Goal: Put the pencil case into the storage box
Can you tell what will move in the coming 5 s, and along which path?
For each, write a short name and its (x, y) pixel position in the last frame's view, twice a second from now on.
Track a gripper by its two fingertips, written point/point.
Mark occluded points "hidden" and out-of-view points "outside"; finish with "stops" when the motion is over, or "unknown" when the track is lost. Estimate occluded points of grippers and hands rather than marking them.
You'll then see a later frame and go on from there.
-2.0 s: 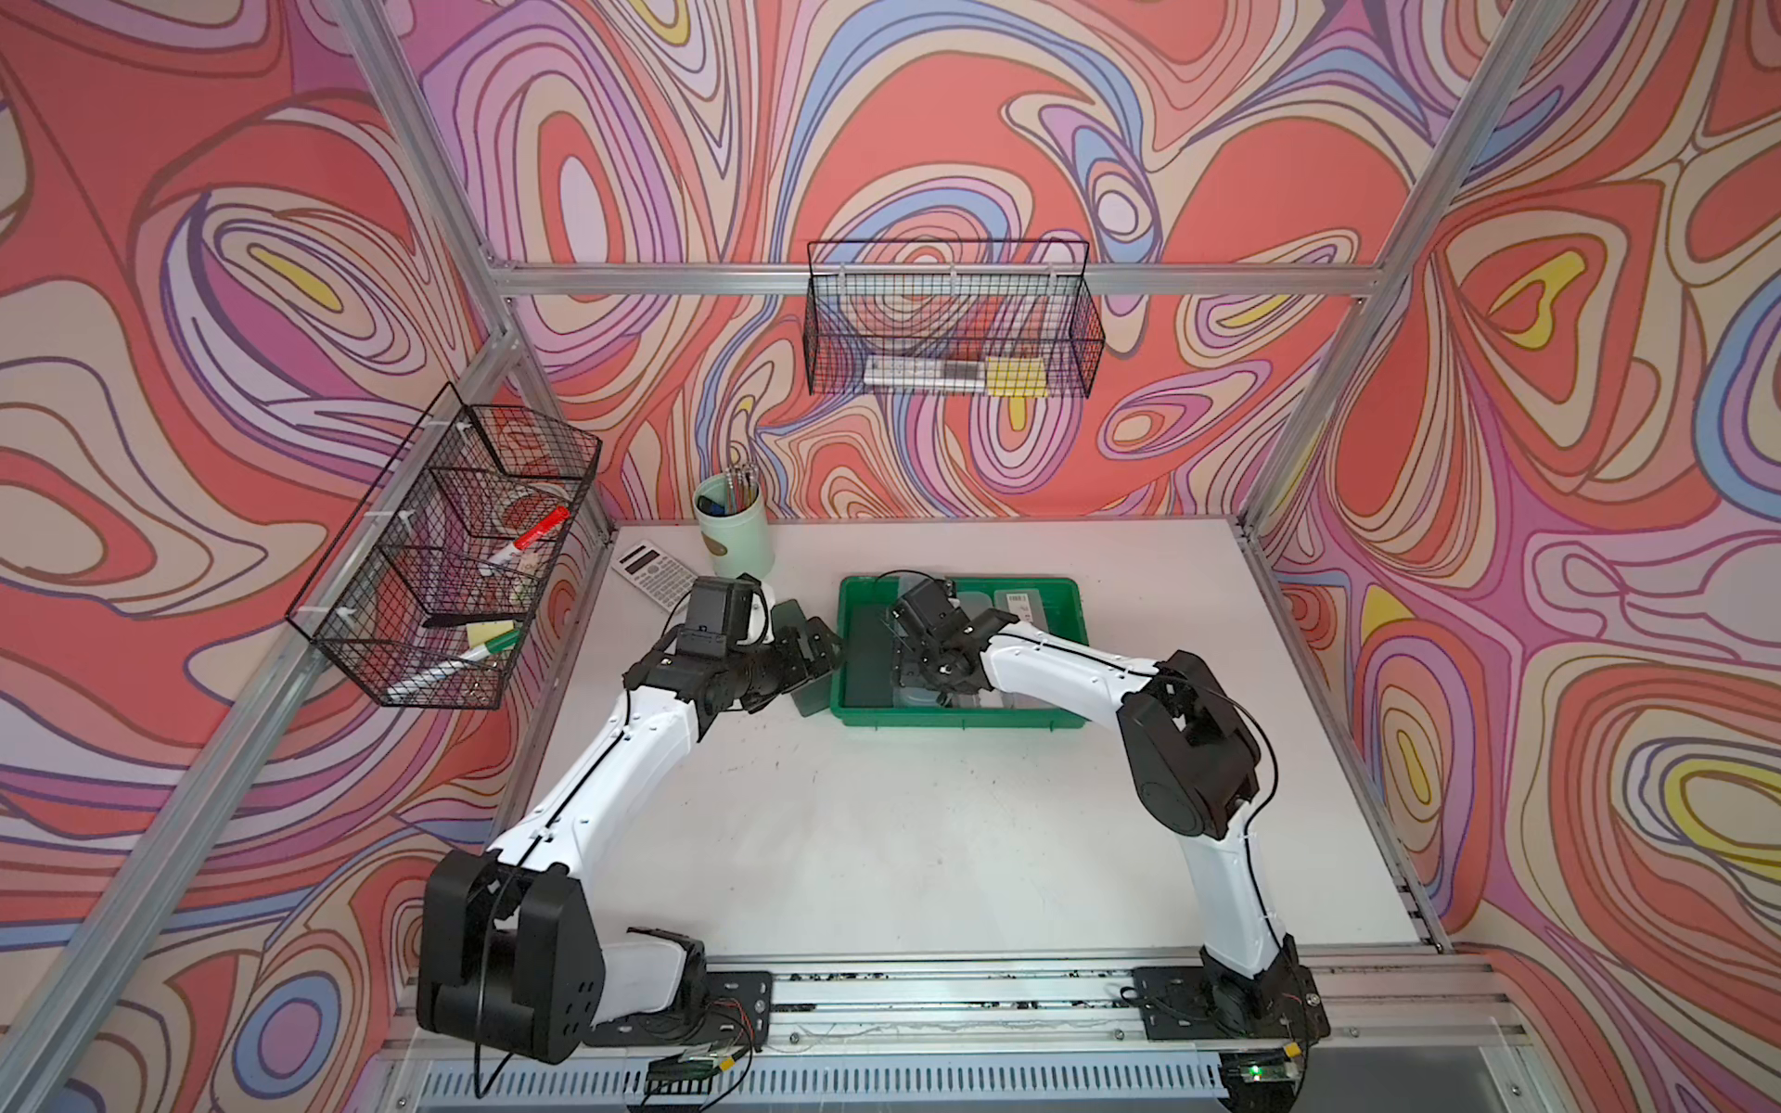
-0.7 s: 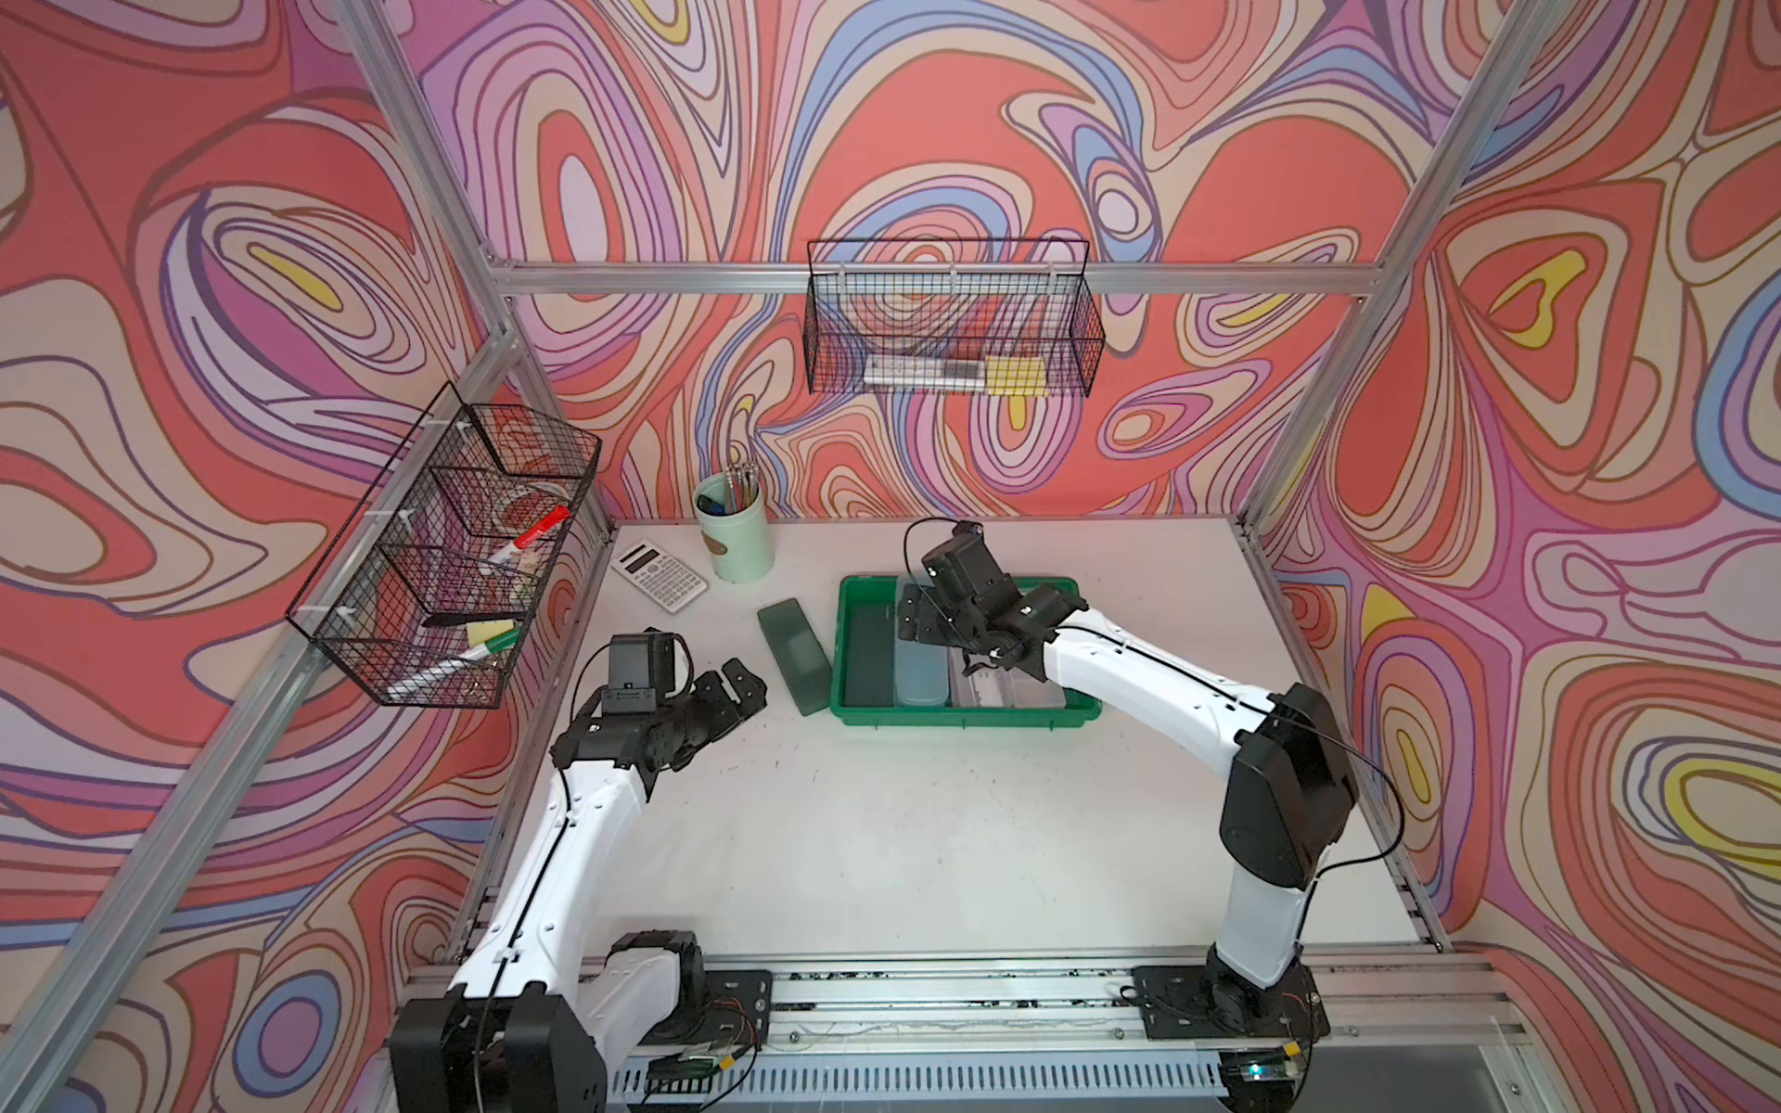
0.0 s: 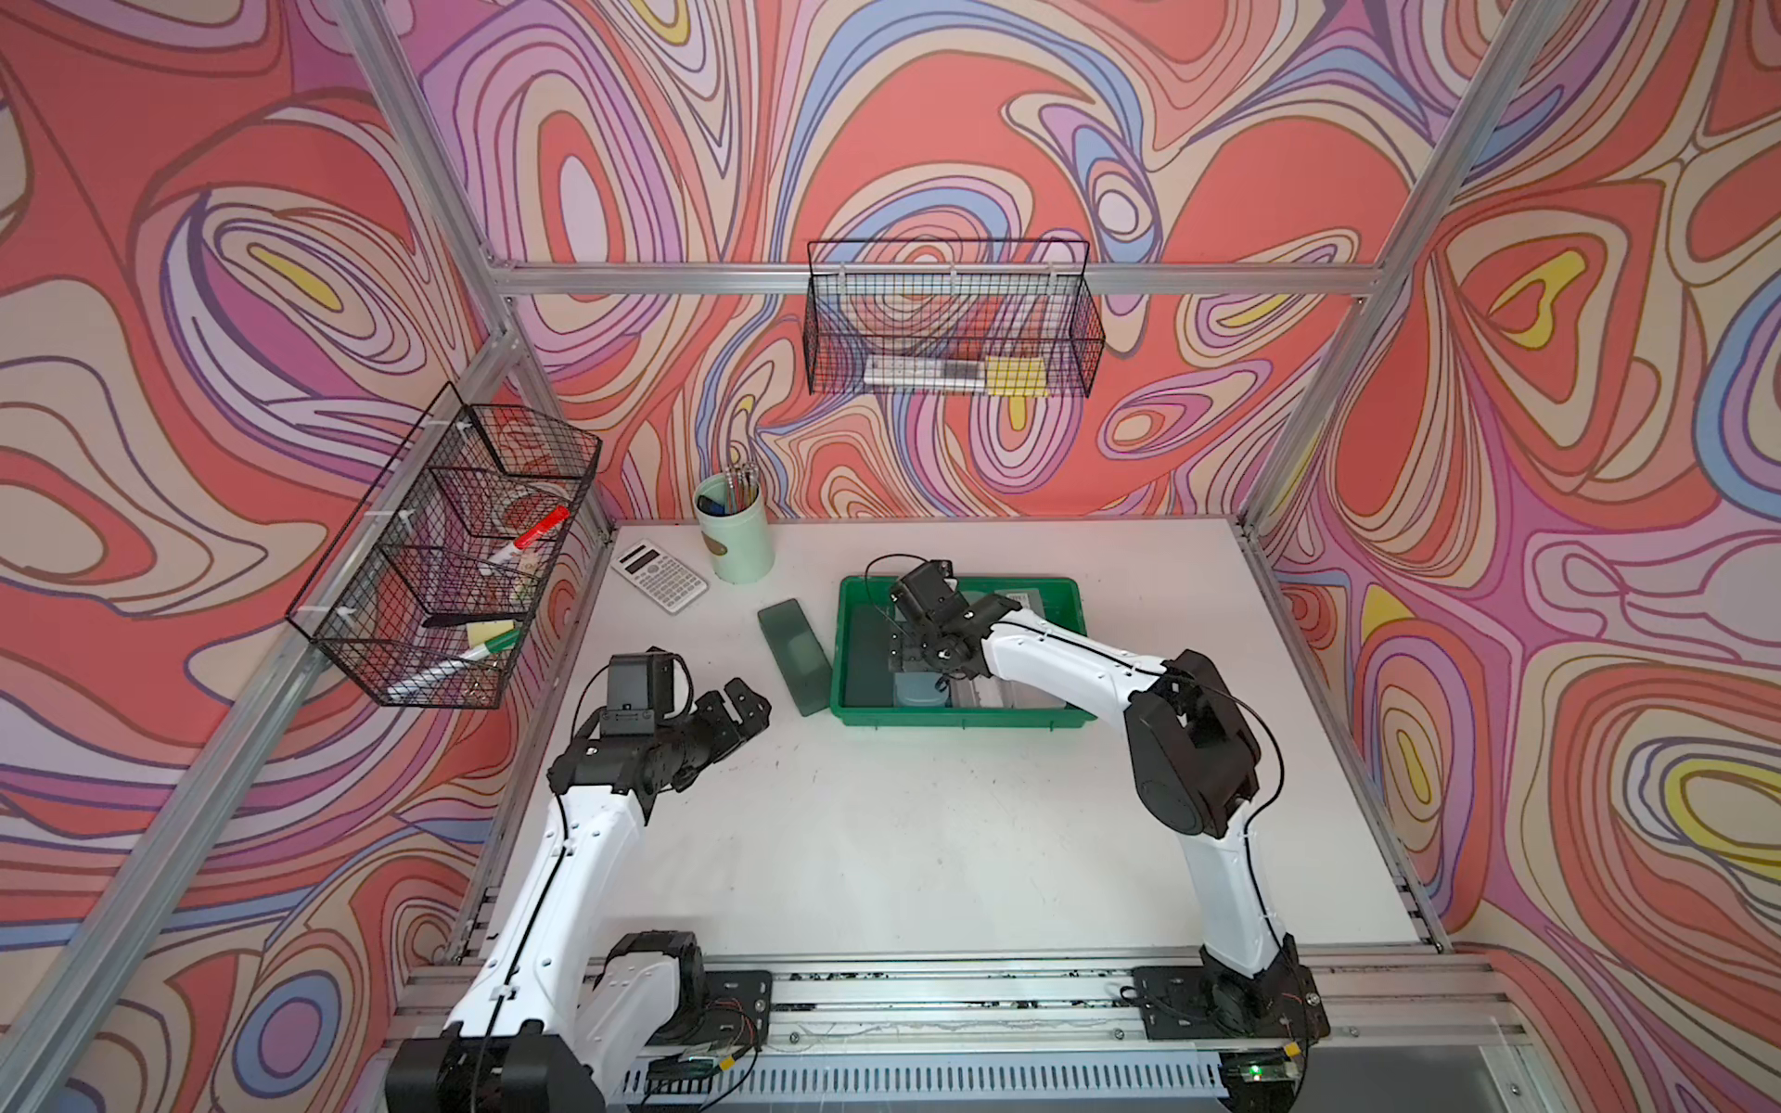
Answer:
robot's left gripper: (716, 743)/(767, 702) (721, 747)/(771, 706) (724, 746)/(774, 704) (742, 708)/(786, 664) (749, 682)/(800, 644) (760, 674)/(812, 642) (764, 680)/(819, 653) (733, 718)/(792, 691) (761, 652)/(815, 621) (770, 663)/(822, 634) (741, 713)/(798, 686)
robot's right gripper: (899, 649)/(956, 647) (894, 670)/(945, 667) (893, 662)/(949, 658) (907, 625)/(967, 623) (942, 664)/(1003, 661) (951, 683)/(1012, 679) (945, 684)/(1005, 680) (935, 686)/(993, 681) (929, 692)/(987, 687) stops

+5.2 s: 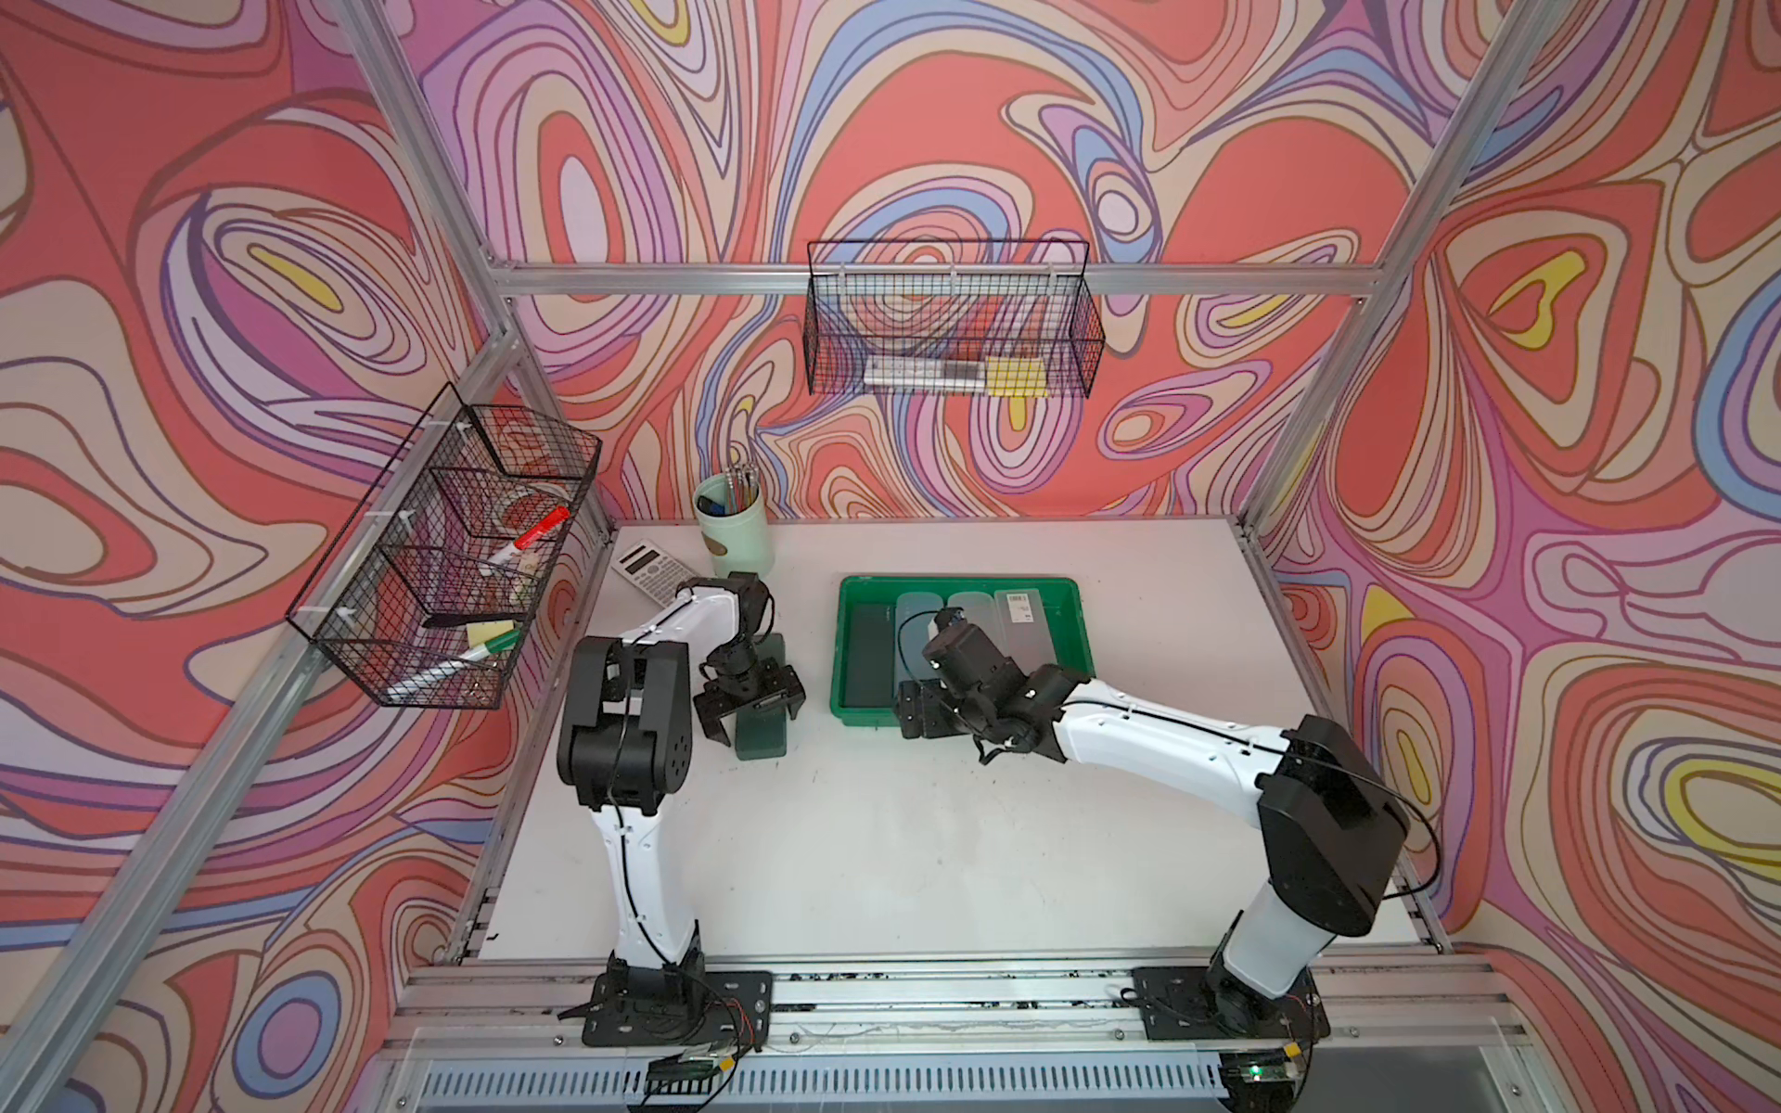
robot's left gripper: (735, 737)/(792, 708) (744, 754)/(800, 720) (759, 771)/(814, 736) (676, 624)/(744, 592) (643, 634)/(708, 597) (655, 641)/(717, 604) (652, 639)/(714, 601) (653, 645)/(714, 606) (653, 647)/(714, 608) (645, 649)/(709, 608) (625, 649)/(689, 603)
robot's right gripper: (896, 706)/(953, 697) (860, 728)/(913, 714) (856, 732)/(911, 716) (761, 743)/(823, 725) (728, 758)/(791, 741) (733, 749)/(788, 736) (752, 753)/(800, 741) stops

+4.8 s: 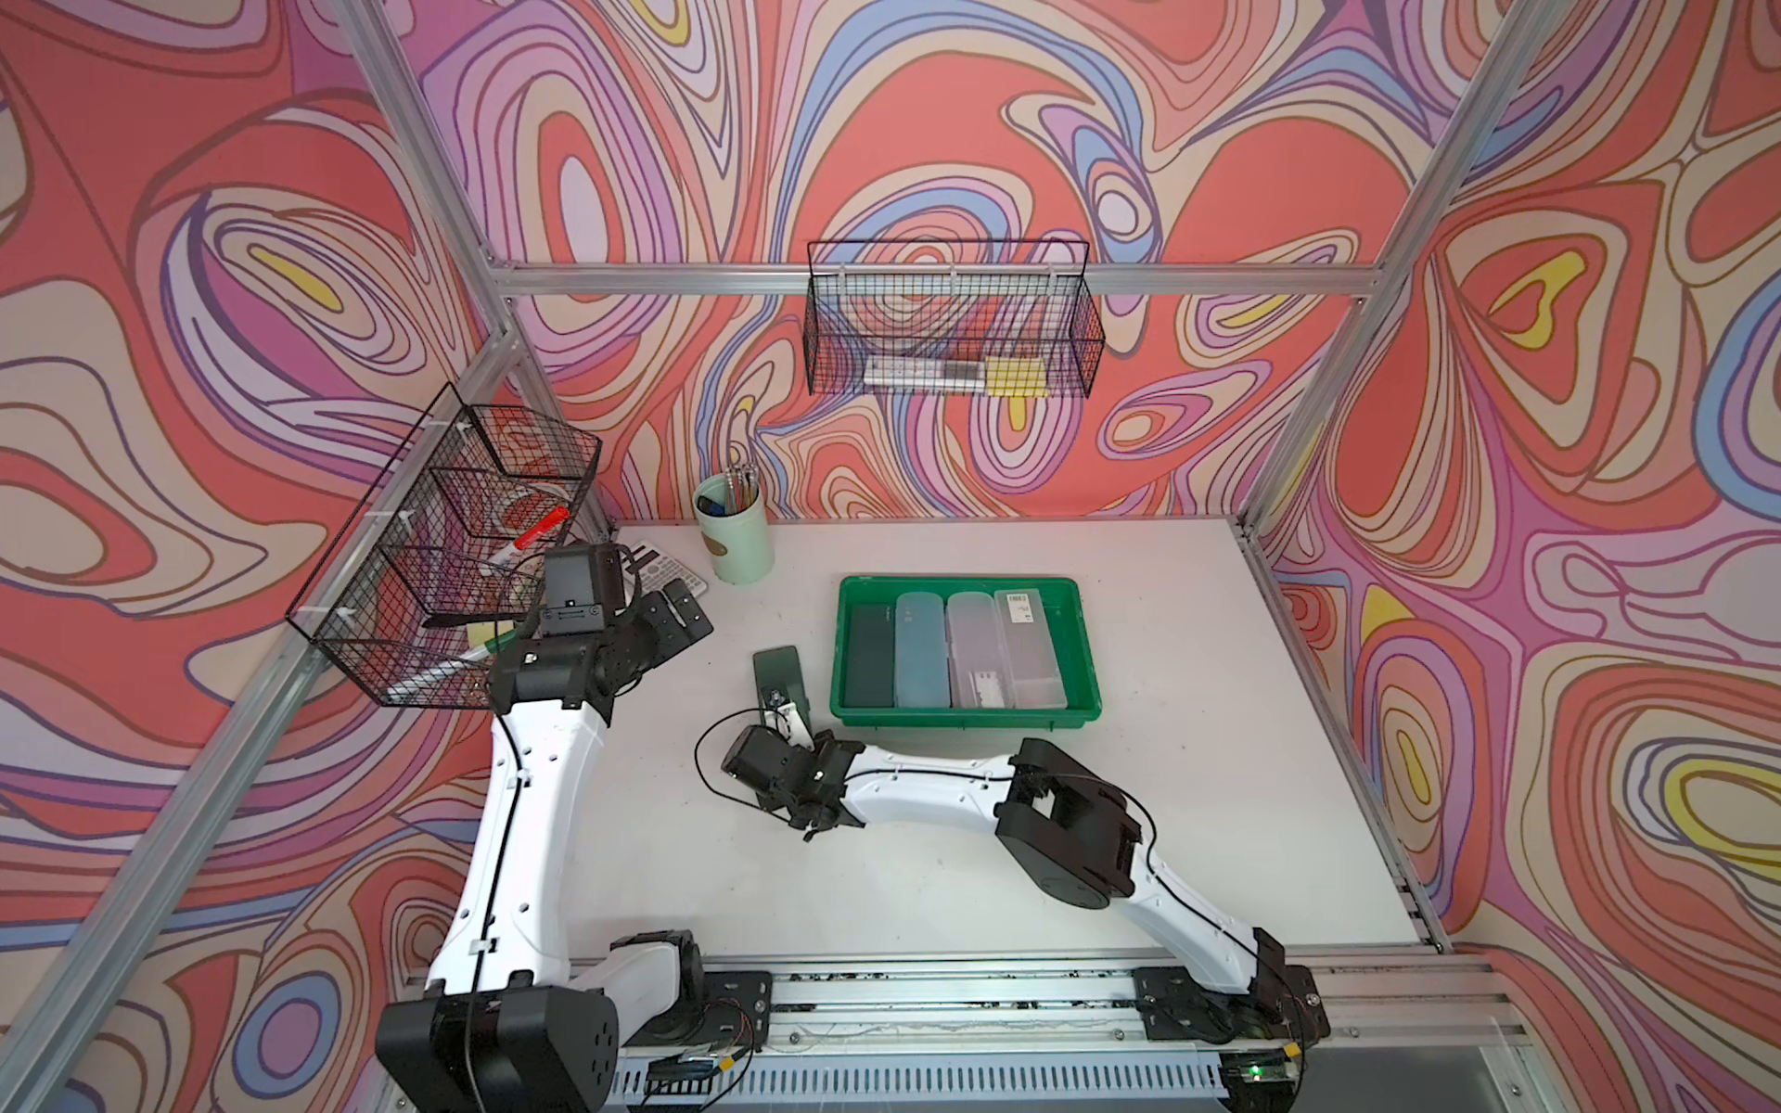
dark green pencil case: (785, 704) (776, 687) (822, 633) (876, 617) (873, 644) stops
robot's left gripper: (632, 649)/(696, 605) (618, 649)/(683, 601) (632, 644)/(695, 597) (693, 628)/(754, 588) (708, 628)/(768, 591) (710, 632)/(770, 595) (709, 635)/(769, 599) (699, 659)/(764, 635) (692, 662)/(759, 651) (678, 653)/(747, 647) (671, 639)/(741, 636)
robot's right gripper: (764, 763)/(811, 744) (759, 749)/(806, 728) (767, 703)/(817, 685) (854, 661)/(902, 654) (852, 684)/(899, 678) (842, 689)/(895, 683) (844, 651)/(900, 647) (921, 619)/(984, 623) (1079, 614)/(1154, 619) (1133, 651)/(1204, 659) (1142, 636)/(1212, 647)

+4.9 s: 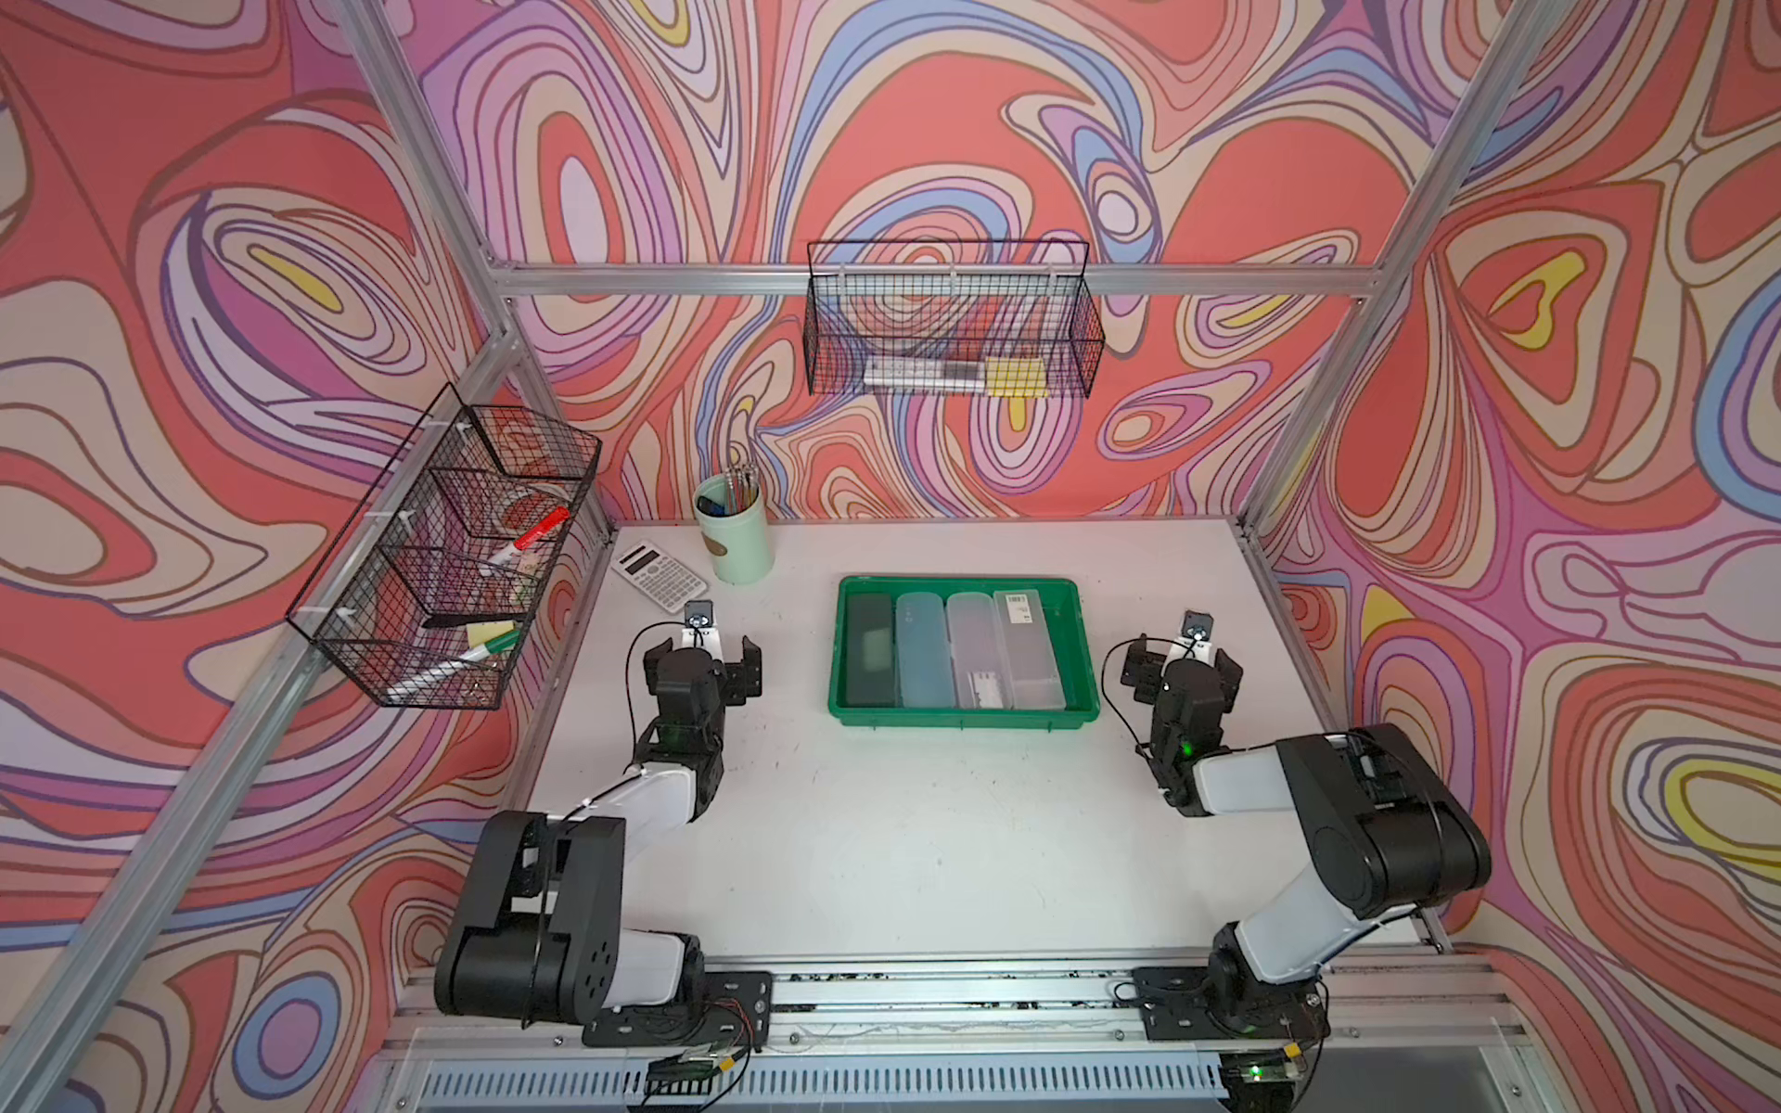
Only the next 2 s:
robot's left gripper: (674, 636)/(743, 634) (667, 645)/(736, 639) (669, 666)/(736, 659) (678, 674)/(743, 669) (686, 672)/(751, 670)

